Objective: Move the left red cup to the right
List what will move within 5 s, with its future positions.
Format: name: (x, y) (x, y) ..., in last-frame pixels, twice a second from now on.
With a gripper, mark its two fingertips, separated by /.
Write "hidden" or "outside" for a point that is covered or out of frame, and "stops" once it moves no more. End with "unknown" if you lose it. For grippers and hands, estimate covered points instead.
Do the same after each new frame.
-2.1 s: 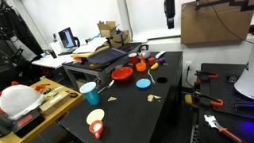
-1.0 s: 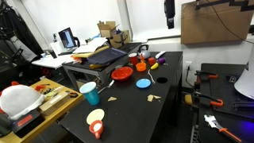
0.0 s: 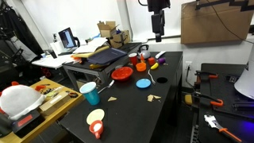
gripper: (161, 36)/(158, 41) (152, 47)/(146, 54) (141, 58)/(133, 66) (132, 68)/(122, 77) (127, 76)/(116, 86) (124, 84)/(113, 96) (121, 93)/(108, 106) (116, 99)/(103, 112) (114, 104)/(100, 118) (111, 108)/(96, 120) (111, 112)/(95, 124)

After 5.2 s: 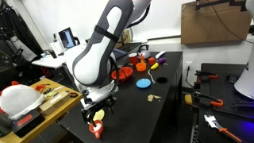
small red cup with handle: (96, 129) (96, 128) (96, 128) (99, 127) (103, 126) (104, 124) (115, 110) (122, 97) (126, 87) (128, 81) (129, 79)
gripper: (111, 113)/(96, 125) (111, 112)/(95, 123) (111, 109)/(97, 120) (113, 114)/(102, 124) (110, 119)/(107, 123) (109, 118)/(108, 119) (119, 105)/(118, 106) (127, 93)/(126, 93) (130, 83)/(129, 84) (133, 77)/(132, 78) (134, 76)/(133, 76)

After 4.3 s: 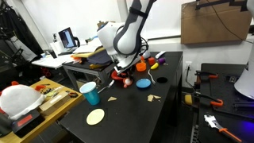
small red cup with handle: (127, 82) (129, 80) (130, 77) (129, 79) (126, 87) (127, 92) (130, 95) (132, 97) (133, 97) stops
gripper: (131, 79)/(131, 80) (133, 76)/(133, 77) (134, 75)/(134, 75) (133, 76)/(133, 76) (131, 84)/(130, 85) (132, 89)/(131, 89) (135, 92)/(134, 93) (136, 94)/(136, 95) (138, 94)/(137, 95) (140, 93)/(139, 94) (143, 90)/(137, 93)

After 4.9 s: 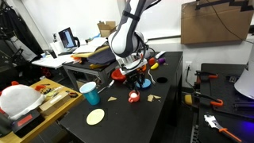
gripper: (142, 91)/(137, 94) (144, 84)/(132, 90) (143, 77)/(130, 83) (143, 69)/(130, 75) (142, 62)/(130, 69) (144, 53)/(134, 60) (146, 46)/(138, 53) (144, 42)/(139, 48) (145, 37)/(140, 42) (143, 32)/(138, 34) (141, 23)/(136, 25)

